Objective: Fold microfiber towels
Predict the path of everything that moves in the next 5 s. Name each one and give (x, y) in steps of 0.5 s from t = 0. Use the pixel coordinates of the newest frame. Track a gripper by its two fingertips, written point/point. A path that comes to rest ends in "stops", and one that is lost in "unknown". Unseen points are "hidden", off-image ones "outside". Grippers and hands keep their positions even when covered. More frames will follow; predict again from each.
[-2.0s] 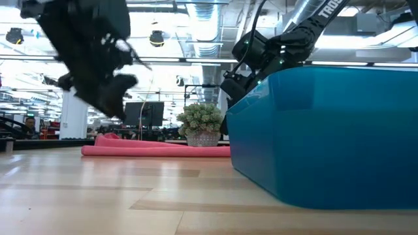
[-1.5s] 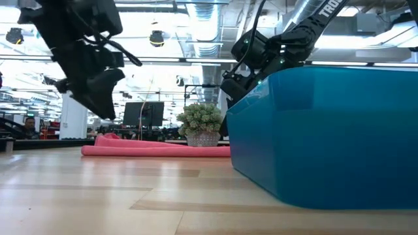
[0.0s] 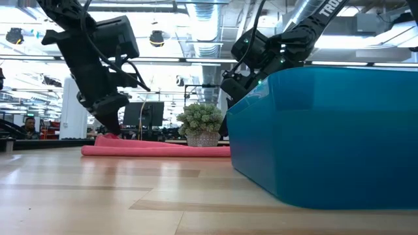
robot's left gripper: (117, 132)/(118, 133) (123, 125)/(123, 126) (120, 133)/(119, 140) (117, 139)/(117, 141) (124, 124)/(124, 124) (117, 136)/(117, 136) (125, 134)/(125, 134) stops
robot's right gripper: (219, 135)/(223, 137) (219, 135)/(223, 137) (219, 135)/(223, 137) (219, 135)/(223, 137) (219, 135)/(223, 137) (219, 135)/(223, 137) (228, 134)/(233, 135) (229, 147)/(235, 148) (224, 143)/(231, 144) (220, 147)/(227, 148) (220, 147)/(225, 148)

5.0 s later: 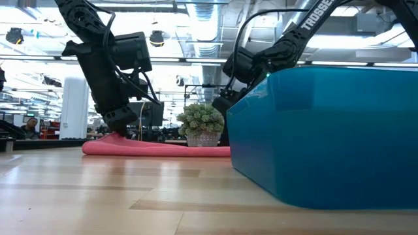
pink microfiber towel: (174, 149) (174, 149) (174, 149) (174, 149) (174, 149) (174, 149) (173, 149) (176, 149) (179, 148) (184, 148) (188, 149)
robot's left gripper: (125, 134)/(125, 134) (125, 134)/(125, 134) (125, 134)/(125, 134) (125, 134)/(125, 134) (125, 135)/(125, 135) (125, 135)/(125, 135) (125, 135)/(125, 135) (126, 135)/(126, 136) (134, 128)/(134, 128) (134, 122)/(134, 122) (134, 134)/(134, 134)
robot's right gripper: (220, 147)/(225, 148) (221, 148)/(227, 149) (218, 153)/(225, 154) (220, 148)/(225, 150) (226, 151)/(229, 151) (219, 148)/(229, 150) (218, 151)/(226, 153) (221, 151)/(223, 152) (226, 151)/(229, 152) (229, 146)/(231, 146) (229, 146)/(231, 146)

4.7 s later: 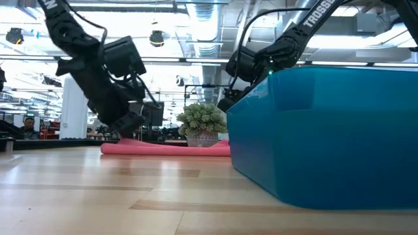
pink microfiber towel: (186, 149) (189, 149) (192, 149) (193, 150) (193, 150) (194, 150) (195, 150) (197, 150) (199, 151) (194, 152) (194, 152)
robot's left gripper: (132, 136)/(132, 136) (135, 131)/(135, 131) (139, 147)/(139, 147) (140, 150)/(140, 150) (139, 151)/(139, 151) (140, 142)/(142, 144) (158, 128)/(162, 126) (141, 153)/(141, 153) (138, 157)/(138, 157) (129, 139)/(129, 139) (157, 120)/(157, 120)
robot's right gripper: (229, 146)/(232, 146) (229, 146)/(231, 146) (230, 140)/(233, 140) (237, 142)/(244, 139) (220, 138)/(226, 138) (229, 152)/(235, 152) (230, 153)/(236, 152) (220, 138)/(226, 138) (232, 156)/(237, 155) (237, 129)/(243, 130) (244, 155)/(255, 154)

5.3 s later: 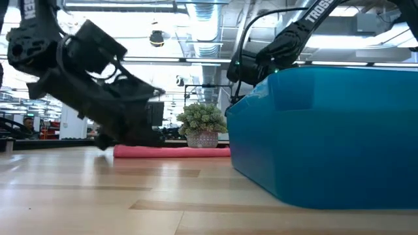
pink microfiber towel: (194, 152) (195, 151) (196, 148) (194, 146) (191, 145) (189, 146) (189, 146) (185, 147) stops
robot's left gripper: (162, 143)/(162, 143) (166, 152)/(166, 152) (167, 151)/(167, 151) (173, 148)/(173, 148) (178, 147)/(178, 147) (179, 147)/(179, 147) (181, 146)/(181, 146) (186, 125)/(186, 125) (172, 102)/(172, 102) (169, 117)/(168, 121) (169, 123)/(165, 129)
robot's right gripper: (244, 161)/(253, 160) (246, 155)/(247, 155) (231, 134)/(231, 134) (212, 120)/(213, 120) (197, 132)/(198, 133) (191, 131)/(196, 133) (193, 109)/(204, 115) (199, 129)/(210, 130) (190, 128)/(199, 131) (206, 106)/(214, 110) (209, 108)/(217, 110)

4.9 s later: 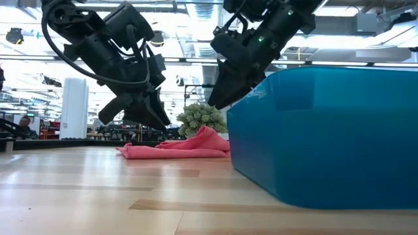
robot's left gripper: (169, 123)/(165, 128) (169, 140)/(165, 147) (171, 136)/(167, 142) (172, 135)/(168, 141) (172, 137)/(167, 143) (175, 138)/(173, 141) (183, 127)/(183, 127) (175, 136)/(175, 136) (175, 135)/(173, 136) (171, 131)/(166, 139) (185, 124)/(184, 130)
robot's right gripper: (209, 108)/(217, 110) (209, 108)/(217, 110) (212, 110)/(219, 112) (212, 110)/(219, 112) (212, 110)/(219, 112) (212, 110)/(219, 112) (212, 111)/(219, 113) (215, 112)/(221, 114) (214, 111)/(220, 113) (195, 139)/(204, 139) (198, 145)/(206, 144)

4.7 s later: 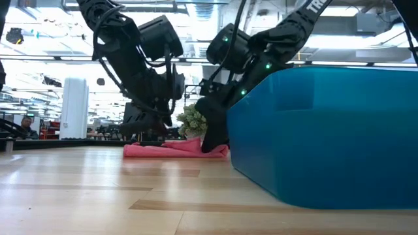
pink microfiber towel: (179, 149) (178, 150) (177, 150) (177, 150) (177, 150) (177, 150) (176, 150) (169, 148) (155, 144) (148, 143) (140, 140)
robot's left gripper: (170, 126)/(167, 134) (183, 126)/(183, 132) (182, 131)/(182, 135) (164, 90)/(170, 89) (121, 135)/(135, 125) (126, 157)/(145, 144) (131, 155)/(135, 152) (127, 148)/(128, 148) (123, 122)/(123, 122) (112, 128)/(112, 128) (110, 117)/(110, 117)
robot's right gripper: (201, 154)/(209, 153) (193, 133)/(202, 133) (186, 155)/(196, 153) (187, 114)/(196, 116) (206, 109)/(214, 110) (208, 110)/(215, 111) (210, 112)/(217, 113) (185, 137)/(194, 137) (168, 123)/(177, 126) (156, 138)/(166, 140) (145, 133)/(156, 135)

